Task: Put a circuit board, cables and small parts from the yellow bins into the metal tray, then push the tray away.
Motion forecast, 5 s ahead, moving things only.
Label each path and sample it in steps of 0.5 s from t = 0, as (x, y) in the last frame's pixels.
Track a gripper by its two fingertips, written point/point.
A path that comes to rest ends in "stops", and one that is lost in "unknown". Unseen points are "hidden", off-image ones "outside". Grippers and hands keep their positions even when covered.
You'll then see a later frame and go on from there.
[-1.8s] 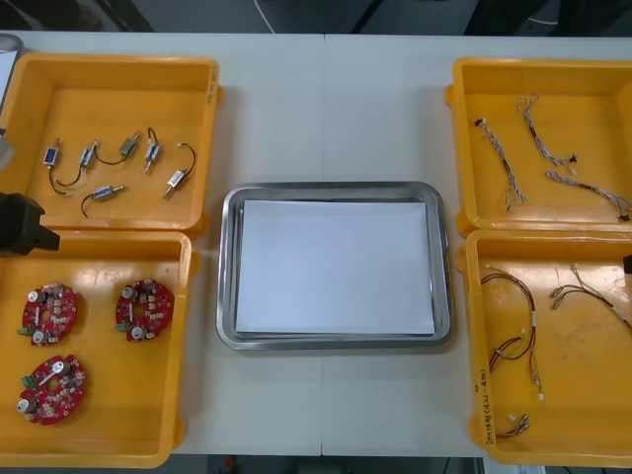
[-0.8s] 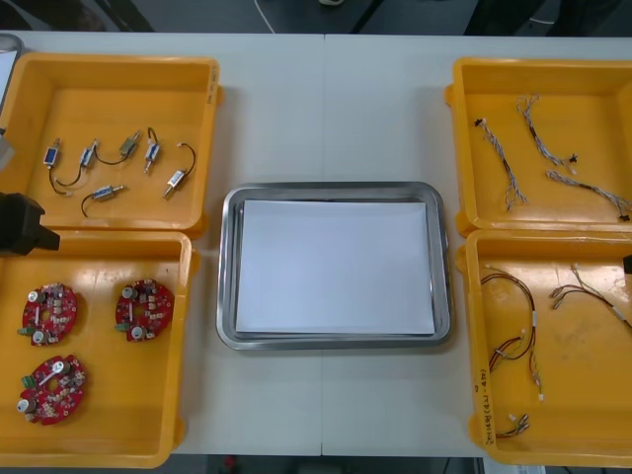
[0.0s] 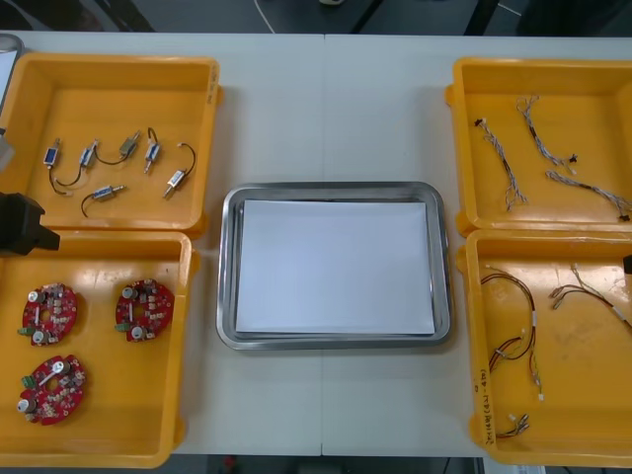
robot's left gripper: (55, 246)/(19, 249) (55, 246)/(19, 249) (55, 246)/(19, 249) (55, 246)/(19, 249) (55, 249)/(19, 253) (55, 257)/(20, 261) (50, 270)/(16, 270) (40, 289)/(8, 285) (44, 308)/(12, 304) (60, 319)/(31, 316) (54, 322)/(24, 321)
robot's right gripper: (626, 267)/outside (626, 267)/outside (626, 267)/outside (626, 267)/outside (626, 267)/outside (625, 257)/outside (625, 261)/outside (616, 269)/outside (613, 282)/outside (606, 293)/outside (602, 313)/(630, 305)

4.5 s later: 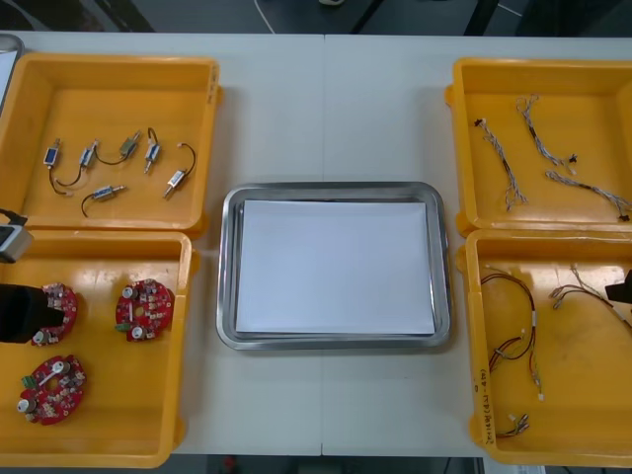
red round circuit board: (49, 314) (49, 314) (49, 314) (49, 314) (52, 315) (55, 316) (50, 321) (58, 312) (87, 281) (116, 249) (160, 239)
multicoloured wire harness: (598, 302) (598, 302) (598, 302) (598, 302) (600, 303) (602, 304) (613, 295) (615, 283) (604, 269) (592, 255) (583, 247)
robot's left gripper: (60, 319)/(31, 316) (54, 322)/(24, 321) (62, 329)/(33, 327) (61, 331)/(32, 331) (71, 335)/(43, 334) (64, 333)/(51, 333) (61, 333)/(54, 333) (34, 334)/(27, 333) (24, 292)/(17, 290) (86, 257)/(80, 252) (171, 253)/(164, 249)
robot's right gripper: (606, 293)/outside (602, 313)/(630, 305) (609, 317)/outside (601, 322)/(629, 311) (602, 324)/(627, 314) (615, 320)/(616, 320) (630, 325)/(630, 325) outside outside (630, 238)/(630, 238) (604, 247)/(604, 246)

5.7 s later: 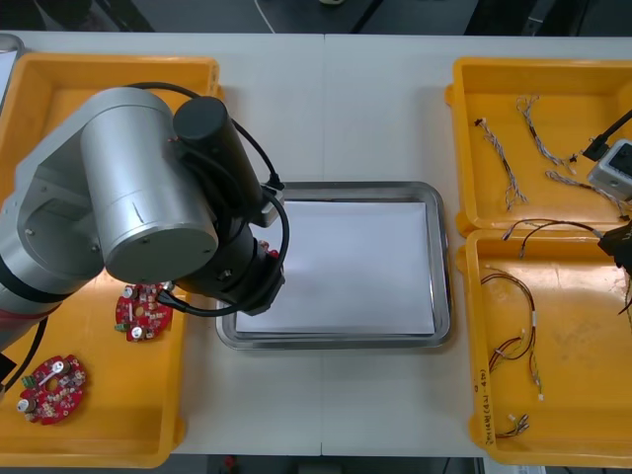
red round circuit board: (252, 271) (272, 283) (280, 288) stops
multicoloured wire harness: (578, 249) (578, 249) (578, 249) (578, 249) (578, 249) (556, 247) (519, 245) (478, 242) (426, 251) (390, 263) (379, 277)
robot's left gripper: (253, 295)/(245, 291) (278, 304)/(271, 300) (285, 306)/(278, 302) (289, 307)/(281, 303) (300, 314)/(271, 300) (288, 289)/(256, 278) (242, 244)/(207, 239) (197, 196)/(162, 198) (137, 161)/(103, 162) (98, 149)/(64, 151) (76, 153)/(42, 156)
robot's right gripper: (602, 245)/(602, 245) (602, 245)/(603, 244) (602, 245)/(603, 244) (602, 245)/(603, 244) (602, 245)/(603, 244) (591, 246)/(591, 246) (539, 235)/(539, 234) (484, 233)/(484, 232) (426, 245)/(426, 244) (397, 250)/(397, 249) (382, 256)/(382, 255)

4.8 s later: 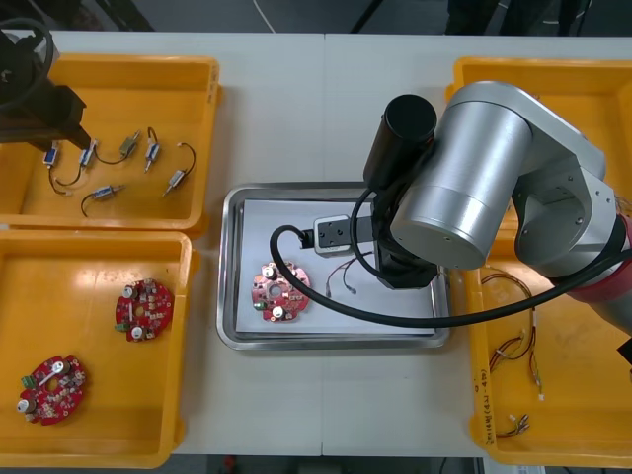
multicoloured wire harness: (383, 274) (373, 283) stops
small blue solenoid with wire: (52, 163) (52, 163) (52, 163) (52, 163) (52, 163) (56, 162) (64, 158) (77, 153) (103, 147) (129, 140) (177, 163)
robot's left gripper: (86, 148)/(53, 151) (75, 147)/(42, 151) (69, 136)/(38, 141) (69, 146)/(38, 150) (78, 158)/(48, 161) (70, 161)/(60, 162) (70, 161)/(61, 162) (71, 156)/(61, 156) (75, 145)/(64, 144) (112, 134)/(101, 132) (198, 166)/(187, 163)
robot's right gripper: (387, 252)/(387, 252) (374, 264)/(374, 263) (367, 275)/(367, 274) (370, 281)/(370, 280) (371, 297)/(367, 265) (368, 288)/(363, 255) (375, 257)/(375, 220) (415, 190)/(426, 152) (486, 152)/(507, 119) (555, 136)/(584, 108) (577, 146)/(607, 124)

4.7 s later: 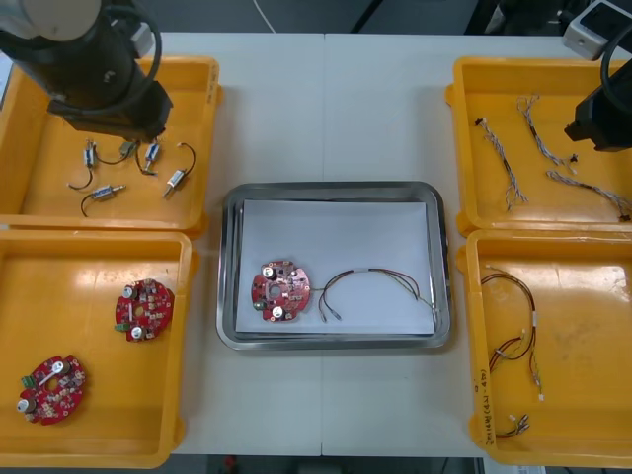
small blue solenoid with wire: (139, 137) (202, 180) (266, 222) (265, 235) stops
robot's left gripper: (151, 141)/(140, 140) (229, 184)/(218, 182) (275, 220)/(264, 219) (273, 235)/(263, 234) (284, 235)/(255, 232) (288, 234)/(258, 230) (243, 190)/(209, 188) (180, 139)/(145, 139) (118, 136)/(82, 134) (91, 136)/(56, 138) (94, 138)/(62, 141)
robot's right gripper: (571, 135)/(602, 109) (576, 149)/(605, 130) (571, 165)/(597, 149) (589, 157)/(614, 142) (613, 152)/outside (602, 178)/(621, 160) (597, 181)/(617, 164) (587, 198)/(606, 183) (576, 194)/(596, 179) stops

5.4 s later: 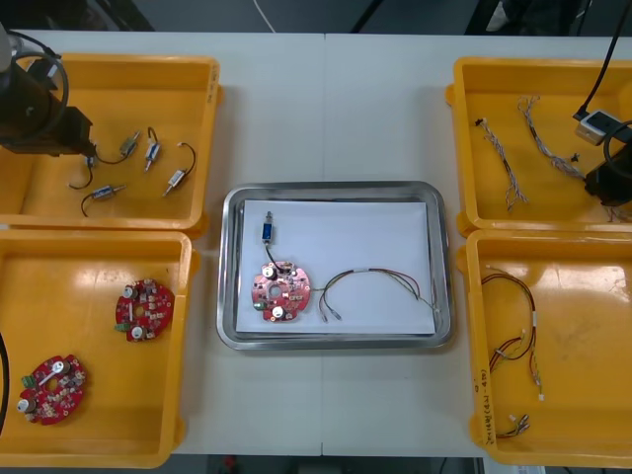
small silver solenoid with wire: (87, 163) (87, 163) (87, 163) (85, 162) (83, 160) (82, 152) (79, 140) (75, 134) (72, 129) (75, 128) (77, 127)
grey twisted cable: (592, 188) (590, 184) (604, 144) (596, 113) (583, 83) (515, 89) (441, 105) (404, 164) (373, 214) (371, 224) (370, 233)
robot's left gripper: (93, 155)/(63, 154) (97, 160)/(68, 159) (104, 162)/(75, 159) (108, 163)/(81, 160) (100, 162)/(91, 161) (100, 156)/(91, 154) (98, 147)/(88, 145) (91, 148)/(80, 145) (92, 134)/(80, 132) (97, 132)/(85, 130) (97, 132)/(85, 130)
robot's right gripper: (587, 192)/(587, 192) (586, 186)/(586, 185) (606, 149)/(606, 149) (627, 111)/(627, 110) (585, 88)/(585, 88) (517, 93)/(517, 92) (445, 107)/(445, 106) (398, 168)/(398, 167) (372, 213)/(372, 213) (368, 219)/(368, 219) (363, 230)/(363, 230)

